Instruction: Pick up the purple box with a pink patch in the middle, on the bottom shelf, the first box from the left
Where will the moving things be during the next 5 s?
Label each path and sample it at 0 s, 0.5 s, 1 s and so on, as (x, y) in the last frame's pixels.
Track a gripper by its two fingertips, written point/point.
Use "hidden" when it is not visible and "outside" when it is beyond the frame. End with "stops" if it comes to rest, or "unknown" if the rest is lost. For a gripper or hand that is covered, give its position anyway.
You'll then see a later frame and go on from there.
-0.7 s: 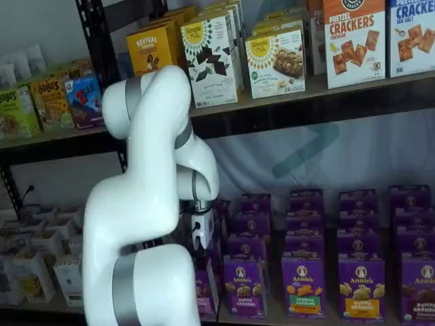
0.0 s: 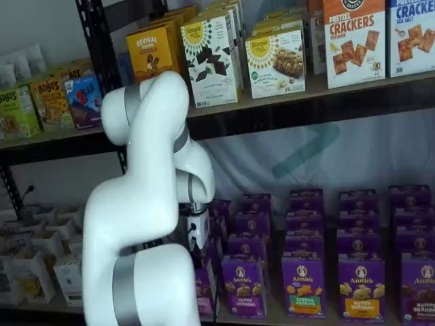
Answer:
gripper: (198, 266)/(206, 246) (200, 268)/(208, 249) (199, 275)/(206, 257) (199, 280)/(206, 261) (199, 283)/(206, 264) (199, 283)/(205, 266) (200, 283)/(206, 268) (201, 282)/(205, 271) (201, 281)/(204, 271) stops

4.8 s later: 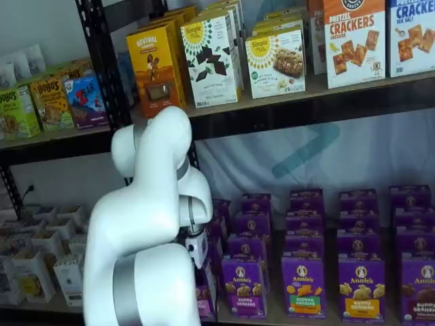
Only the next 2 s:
purple box with pink patch: (196, 288) (196, 284) (197, 279) (197, 276) (197, 274)
gripper: (201, 280)/(203, 274) (200, 280)/(202, 273) (199, 273)/(202, 266) (199, 264)/(201, 257) (197, 262)/(200, 255)

